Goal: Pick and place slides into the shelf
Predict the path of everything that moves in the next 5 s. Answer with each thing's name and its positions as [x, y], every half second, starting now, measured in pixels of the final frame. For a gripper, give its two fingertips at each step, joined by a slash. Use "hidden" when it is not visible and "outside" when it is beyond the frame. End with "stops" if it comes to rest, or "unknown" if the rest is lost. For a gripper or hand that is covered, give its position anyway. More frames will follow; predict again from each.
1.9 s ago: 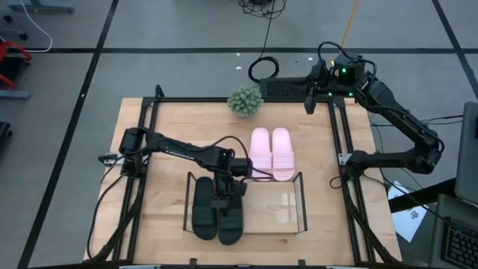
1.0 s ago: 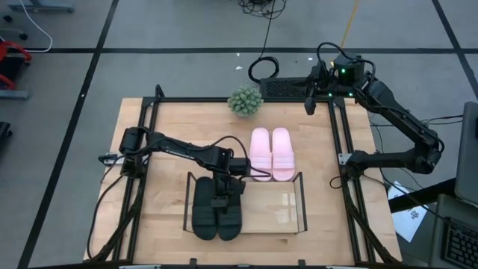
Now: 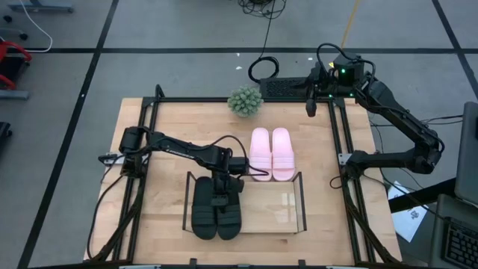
robot's left gripper: [223, 211]/[223, 213] [223, 210]/[223, 213] [223, 210]/[223, 213] [223, 211]/[223, 213] [223, 211]/[223, 213] [223, 210]/[224, 213] [224, 210]/[224, 212] [225, 208]/[226, 212] [227, 198]/[229, 205] [227, 190]/[229, 197] [222, 155]/[224, 163]
robot's right gripper: [289, 90]/[290, 87] [288, 93]/[288, 90] [286, 95]/[287, 93] [286, 96]/[287, 93] [286, 96]/[287, 93] [286, 96]/[287, 93] [286, 96]/[287, 93] [287, 98]/[287, 95] [286, 99]/[287, 97] [284, 104]/[284, 101] [281, 114]/[280, 111]

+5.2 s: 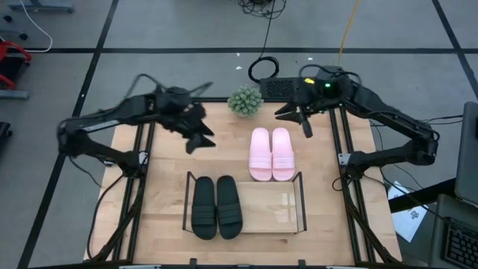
robot's left gripper: [214, 137]/[216, 147] [192, 125]/[197, 133] stops
robot's right gripper: [275, 117]/[275, 114] [273, 143]/[272, 141] [262, 143]/[262, 141] [267, 145]/[266, 143] [266, 143]/[265, 137] [264, 147]/[263, 140] [263, 149]/[263, 143] [264, 156]/[264, 150] [266, 158]/[266, 153] stops

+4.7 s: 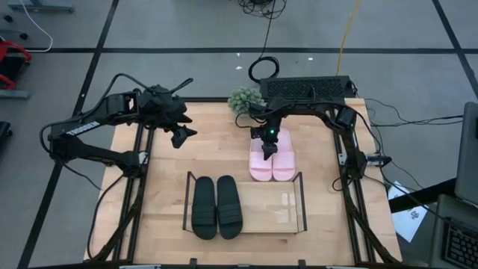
pink slide sandal: [261, 155] [261, 155] [260, 157] [260, 162] [259, 171] [256, 194] [258, 200] [257, 203] [256, 206] [257, 210] [255, 211]
robot's right gripper: [265, 160]/[265, 155] [265, 161]/[265, 156] [265, 159]/[265, 159] [263, 151]/[263, 151] [266, 181]/[266, 181] [260, 201]/[260, 200] [263, 207]/[263, 207] [262, 210]/[262, 210] [261, 212]/[261, 212] [262, 217]/[262, 217] [259, 217]/[259, 217]

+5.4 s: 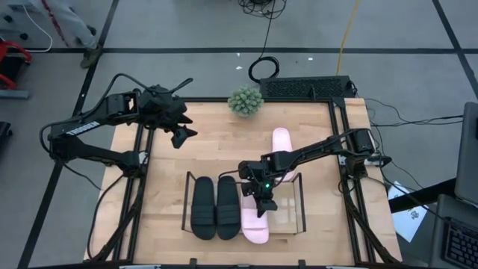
robot's right gripper: [258, 217]/[258, 217] [257, 215]/[256, 214] [256, 213]/[255, 210] [255, 210]/[254, 206] [253, 203]/[253, 199] [254, 172]/[253, 167] [286, 141]/[287, 135] [287, 145]/[288, 139] [285, 151]/[285, 145] [288, 157]/[288, 152] [288, 164]/[288, 159]

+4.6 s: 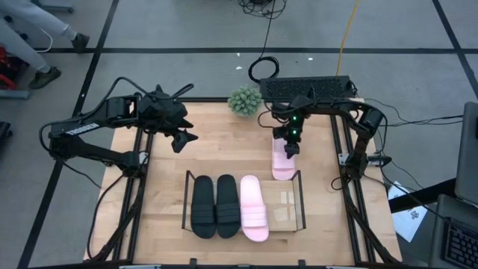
pink slide sandal: [283, 154] [283, 154] [279, 147] [276, 140] [275, 144] [278, 167] [281, 190] [282, 200] [282, 206] stops
robot's right gripper: [289, 158]/[290, 153] [288, 164]/[288, 159] [290, 160]/[290, 160] [284, 139]/[284, 139] [278, 152]/[278, 152] [287, 184]/[287, 184] [288, 198]/[288, 198] [286, 207]/[286, 207] [288, 212]/[288, 212] [287, 214]/[287, 214] [286, 215]/[286, 215]

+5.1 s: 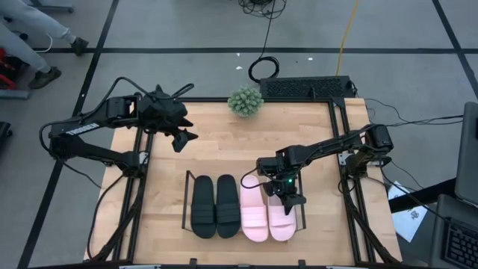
robot's left gripper: [192, 125]/[198, 136] [196, 123]/[201, 134] [196, 123]/[201, 134] [196, 123]/[201, 134] [196, 123]/[201, 134] [196, 123]/[201, 134] [196, 123]/[201, 134] [196, 123]/[201, 134] [199, 128]/[203, 139] [205, 134]/[209, 146] [206, 135]/[210, 147]
robot's right gripper: [286, 215]/[286, 215] [285, 215]/[285, 215] [284, 215]/[284, 215] [282, 213]/[281, 211] [282, 213]/[279, 209] [280, 210]/[277, 205] [278, 208]/[276, 203] [278, 207]/[276, 203] [275, 206]/[274, 202] [275, 204]/[273, 198] [272, 196]/[271, 190]

